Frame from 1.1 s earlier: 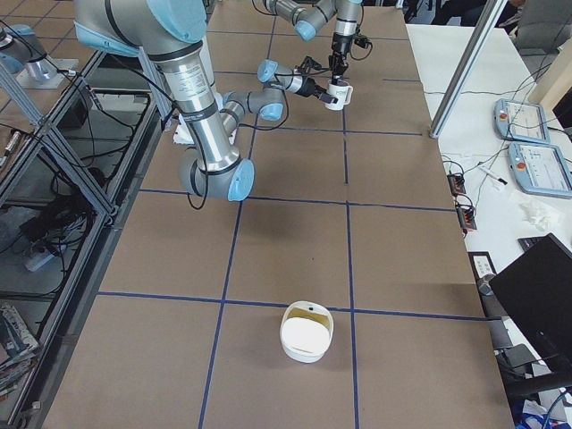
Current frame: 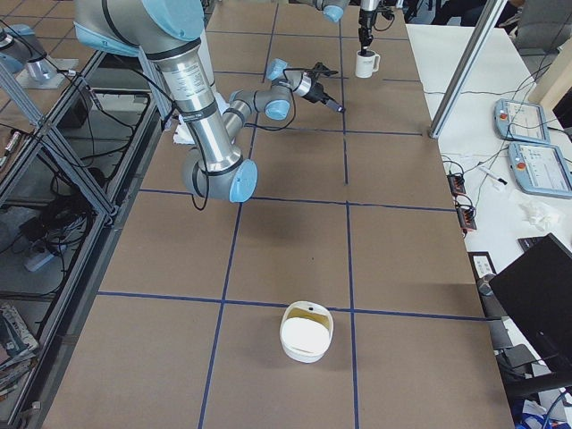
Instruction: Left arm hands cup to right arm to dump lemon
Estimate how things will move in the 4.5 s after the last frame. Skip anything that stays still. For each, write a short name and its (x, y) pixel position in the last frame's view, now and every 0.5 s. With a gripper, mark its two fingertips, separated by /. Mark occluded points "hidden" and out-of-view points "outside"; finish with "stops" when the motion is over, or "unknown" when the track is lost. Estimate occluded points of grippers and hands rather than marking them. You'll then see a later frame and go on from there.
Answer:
white mug: (366, 64) (349, 57) (333, 50) (317, 43) (314, 46) stops
robot's left gripper: (364, 58)/(364, 58) (350, 39)/(350, 39) (329, 31)/(329, 31) (317, 37)/(317, 37) (314, 44)/(314, 46) (319, 31)/(318, 38) (327, 7)/(323, 15) (324, 1)/(321, 10) (319, 2)/(316, 10) outside/(311, 7)
robot's right gripper: (336, 104)/(345, 112) (353, 130)/(361, 142) (364, 164)/(373, 182) (359, 204)/(371, 227) (351, 219)/(364, 244) (344, 233)/(355, 259) (325, 260)/(334, 290) (313, 270)/(319, 301) stops

